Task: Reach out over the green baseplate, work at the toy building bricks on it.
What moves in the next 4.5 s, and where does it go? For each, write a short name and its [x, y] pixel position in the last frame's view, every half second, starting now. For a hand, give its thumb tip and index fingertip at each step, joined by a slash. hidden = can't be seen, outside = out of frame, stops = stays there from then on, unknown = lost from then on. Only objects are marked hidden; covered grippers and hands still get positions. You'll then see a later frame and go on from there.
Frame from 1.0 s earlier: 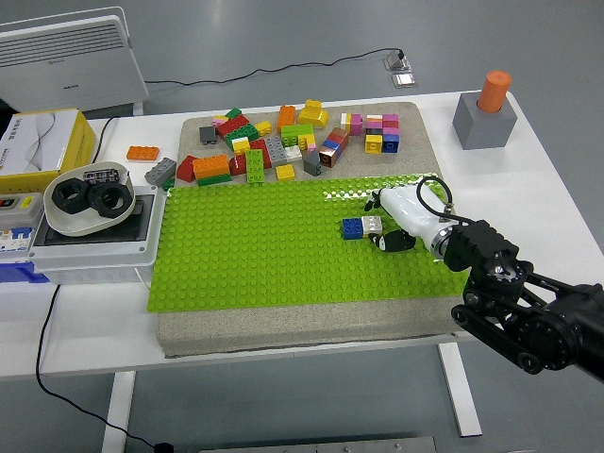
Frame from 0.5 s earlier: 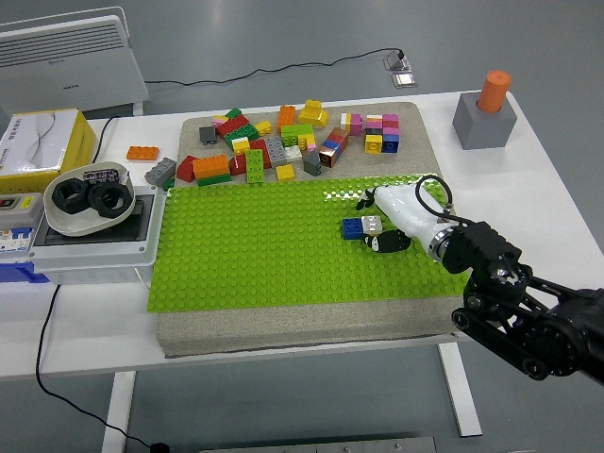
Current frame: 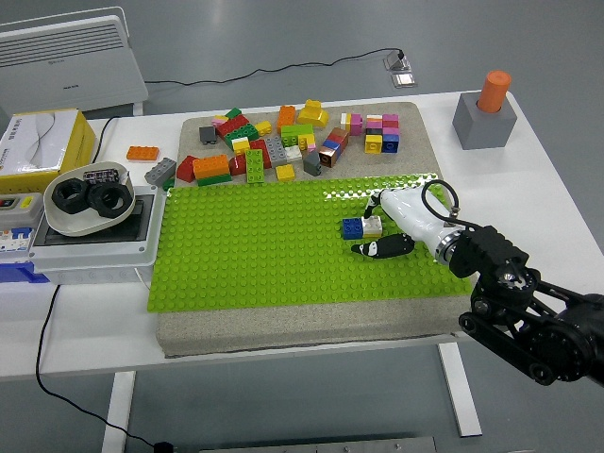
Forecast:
white and black robot hand: [352, 248]/[366, 217] [354, 252]/[370, 222] [353, 254]/[370, 226] [353, 254]/[370, 226] [348, 225]/[365, 199] [404, 203]/[416, 186] [422, 196]/[431, 182] [430, 187]/[437, 175] [435, 183]/[442, 172] [438, 180]/[444, 170]

